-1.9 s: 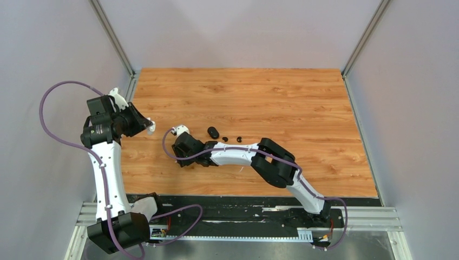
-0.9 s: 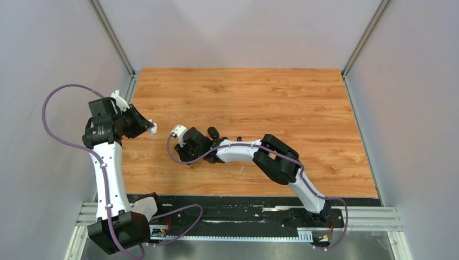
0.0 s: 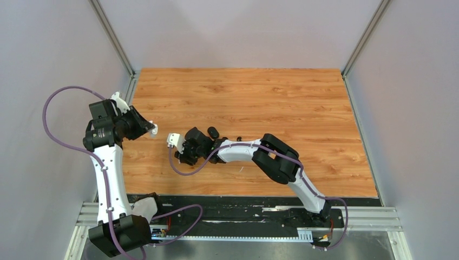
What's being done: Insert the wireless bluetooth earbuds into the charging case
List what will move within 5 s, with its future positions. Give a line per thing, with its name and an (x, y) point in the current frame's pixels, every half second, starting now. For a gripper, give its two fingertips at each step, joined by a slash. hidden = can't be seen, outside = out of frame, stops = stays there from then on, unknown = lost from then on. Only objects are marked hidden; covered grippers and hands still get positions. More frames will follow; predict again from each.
white charging case: (153, 130) (153, 130) (153, 130) (153, 130) (154, 131) (163, 131) (179, 128) (192, 126) (196, 126) stops
white earbud: (179, 160) (179, 160) (179, 160) (179, 161) (183, 160) (195, 143) (195, 126) (193, 128) stops
robot's left gripper: (150, 127)/(153, 126) (150, 128)/(153, 126) (151, 128)/(153, 126) (151, 128)/(153, 126) (151, 128)/(153, 126) (159, 129)/(161, 128) (191, 122)/(192, 120) (195, 125)/(196, 123) stops
robot's right gripper: (181, 161)/(182, 156) (185, 161)/(185, 153) (181, 161)/(181, 155) (181, 162)/(181, 157) (180, 161)/(179, 160) (195, 141)/(195, 140) (199, 128)/(200, 126) (194, 128)/(194, 127) (194, 129)/(194, 128) stops

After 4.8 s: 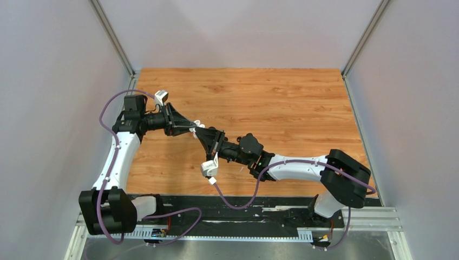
white charging case: (196, 128) (195, 127) (195, 126) (195, 126) (197, 129) (199, 129) (197, 134) (190, 141) stops
white earbud: (192, 130) (192, 129) (192, 129) (192, 129) (194, 131) (196, 132) (223, 195) (231, 199) hidden hidden hidden
robot's left gripper: (195, 127)/(196, 125) (195, 126)/(196, 124) (195, 125)/(195, 123) (195, 125)/(196, 124) (196, 128)/(197, 126) (197, 128)/(197, 127) (195, 133)/(196, 132) (187, 138)/(189, 137) (185, 138)/(187, 138) stops
robot's right gripper: (195, 131)/(195, 130) (194, 130)/(194, 129) (194, 130)/(194, 128) (195, 132)/(194, 126) (196, 136)/(195, 126) (200, 148)/(197, 135) (214, 157)/(212, 142) (234, 186)/(232, 181) (233, 202)/(229, 197) stops

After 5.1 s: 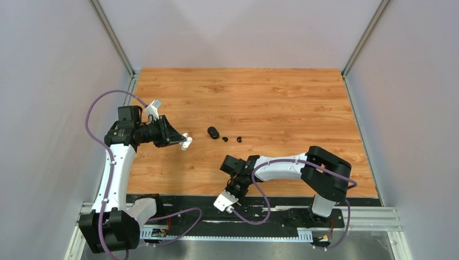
robot's right gripper: (233, 203)/(228, 199) (231, 201)/(230, 201) (226, 188)/(225, 188) (236, 199)/(232, 196) (239, 205)/(234, 202) (235, 204)/(233, 203) (239, 185)/(237, 184) (253, 172)/(247, 170) (249, 161)/(246, 154) (245, 167)/(251, 166) (247, 172)/(252, 171)

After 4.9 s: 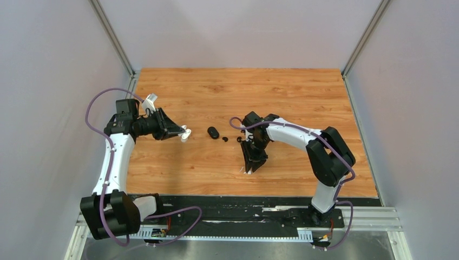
white charging case: (185, 134) (185, 134) (185, 134) (191, 133) (197, 132) (201, 132) stops
white earbud: (247, 172) (247, 172) (247, 172) (230, 156) (212, 140) (200, 129) stops
robot's left gripper: (182, 131)/(184, 130) (182, 131)/(184, 130) (182, 131)/(184, 130) (192, 129)/(194, 128) (199, 129)/(200, 127) stops
robot's right gripper: (246, 172)/(252, 171) (247, 173)/(252, 172) (249, 173)/(250, 173) (224, 131)/(225, 129) (206, 122)/(206, 121) (201, 128)/(201, 127) (201, 130)/(201, 129) (204, 132)/(203, 130) stops

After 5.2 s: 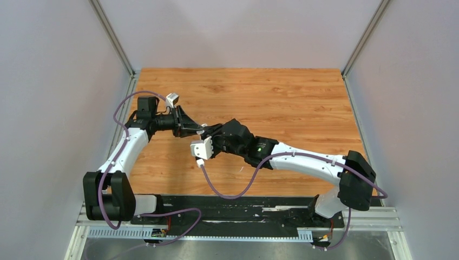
white charging case: (203, 131) (203, 133) (204, 135) (204, 137) (204, 135) (210, 133) (248, 132) (267, 141) stops
robot's left gripper: (202, 130)/(203, 128) (202, 132)/(203, 130) (203, 128)/(203, 127) (202, 135)/(202, 136) (203, 133)/(203, 133) (203, 127)/(205, 134) (189, 120)/(199, 127) (193, 140)/(203, 140) (176, 133)/(186, 130) (170, 130)/(180, 125) (175, 128)/(183, 123)
robot's right gripper: (205, 136)/(204, 128) (210, 143)/(209, 133) (221, 139)/(223, 121) (212, 146)/(211, 134) (208, 140)/(208, 138) (208, 134)/(208, 132) (255, 136)/(257, 136) (269, 143)/(277, 140) (237, 112)/(246, 106) (212, 133)/(221, 127) (214, 134)/(218, 129)

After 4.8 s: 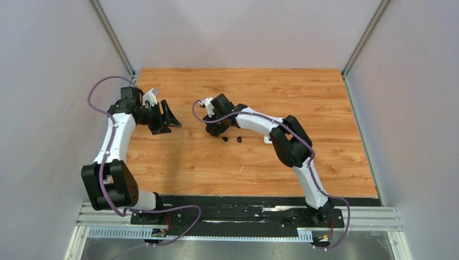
black charging case: (213, 132) (221, 127) (212, 110) (213, 109) (214, 108) (217, 112) (219, 118) stops
robot's left gripper: (172, 130)/(181, 125) (189, 122)/(196, 119) (208, 112)/(213, 113) (211, 107)/(214, 108) (213, 108)/(214, 108) (215, 111)/(216, 112) (217, 119)/(217, 122) stops
robot's right gripper: (213, 134)/(218, 130) (225, 133)/(228, 126) (218, 115)/(220, 107) (216, 116)/(219, 108) (216, 114)/(219, 105) (223, 112)/(227, 100) (225, 123)/(226, 114) (224, 122)/(224, 117) (226, 119)/(226, 116) (225, 118)/(226, 115) (226, 115)/(227, 113)

